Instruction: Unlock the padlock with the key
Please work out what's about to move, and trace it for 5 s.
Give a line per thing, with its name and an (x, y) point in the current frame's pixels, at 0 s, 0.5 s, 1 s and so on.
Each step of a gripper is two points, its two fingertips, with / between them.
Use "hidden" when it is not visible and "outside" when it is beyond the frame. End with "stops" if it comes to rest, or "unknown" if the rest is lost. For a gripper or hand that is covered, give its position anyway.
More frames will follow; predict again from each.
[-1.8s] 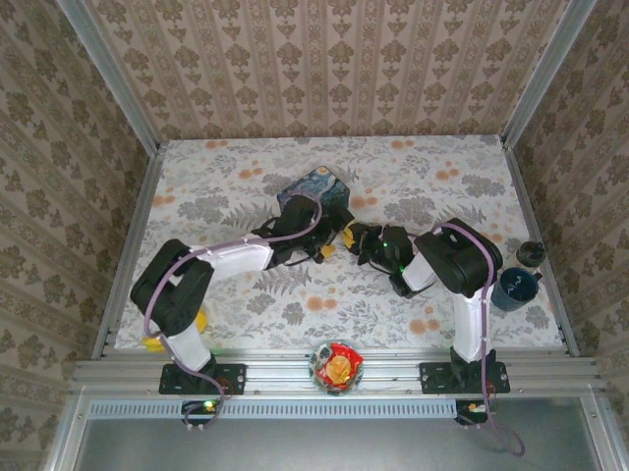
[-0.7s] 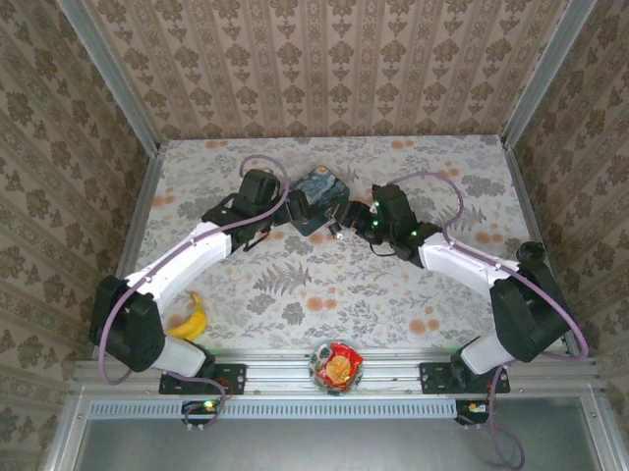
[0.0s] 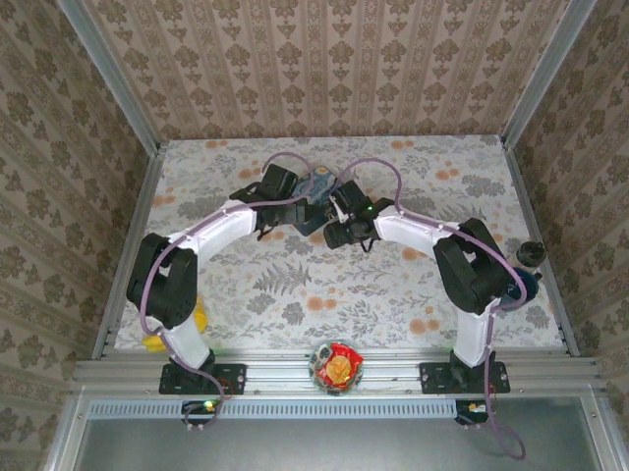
robot's left gripper: (265, 211)/(298, 211) (266, 212)/(300, 212) (267, 212)/(300, 212) (266, 212)/(299, 211) (264, 210)/(298, 210) (277, 206)/(311, 208) (281, 208)/(314, 211) (281, 209)/(315, 213) (286, 211)/(319, 215) (288, 214)/(317, 217) (276, 215)/(306, 216)
robot's right gripper: (333, 238)/(354, 230) (330, 229)/(348, 223) (330, 228)/(343, 224) (337, 229)/(342, 228) (340, 236)/(343, 235) (342, 240)/(345, 240) (341, 237)/(344, 238) (338, 232)/(341, 233) (341, 223)/(344, 225) (350, 216)/(352, 218) (356, 216)/(359, 218)

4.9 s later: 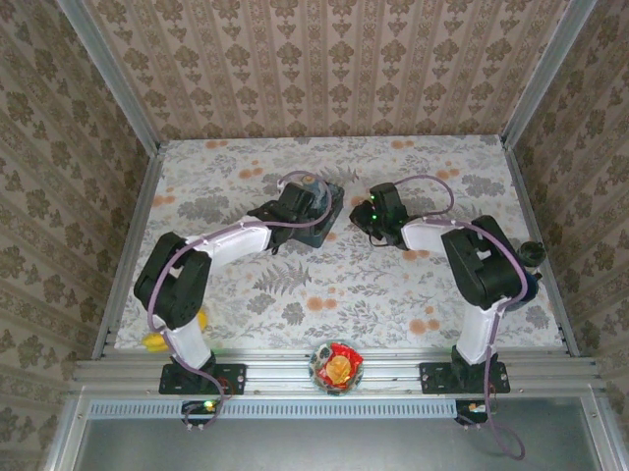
blue Starry Night tin box: (313, 210) (311, 211) (309, 212) (308, 212) (308, 212) (308, 212) (309, 211) (315, 217) (319, 223) stops
robot's left gripper: (280, 216)/(308, 217) (256, 214)/(289, 215) (244, 210)/(279, 207) (245, 221)/(278, 214) (250, 223)/(282, 211) (266, 232)/(293, 216) (280, 233)/(300, 222) (287, 220)/(303, 213) (286, 225)/(307, 216) (230, 206)/(262, 195) (181, 238)/(217, 226)
robot's right gripper: (354, 215)/(357, 217) (360, 238)/(363, 239) (371, 245)/(374, 245) (376, 250)/(382, 250) (376, 243)/(399, 244) (338, 191)/(362, 190) (320, 190)/(335, 189) (338, 215)/(350, 216) (339, 226)/(360, 228) (370, 216)/(401, 219) (418, 224)/(457, 230)

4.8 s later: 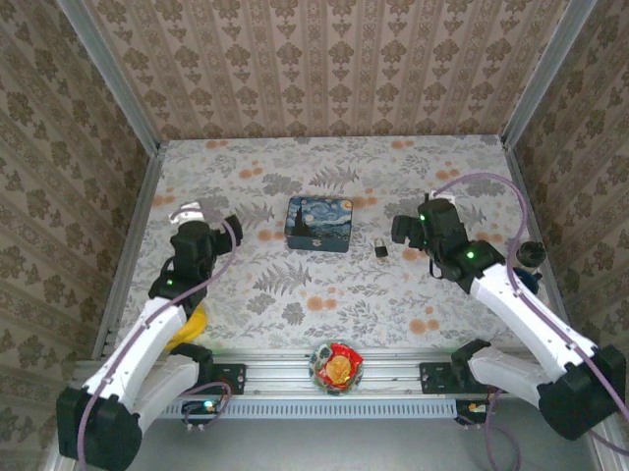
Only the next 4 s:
robot's left gripper: (193, 230)/(229, 218) (171, 238)/(208, 229) (177, 230)/(213, 227) (190, 230)/(224, 230) (190, 216)/(224, 217) (192, 221)/(226, 222) stops
robot's right gripper: (402, 222)/(440, 227) (422, 228)/(461, 231) (432, 227)/(471, 231) (436, 229)/(474, 233) (437, 230)/(474, 234) (423, 229)/(458, 230) (417, 214)/(449, 211) stops

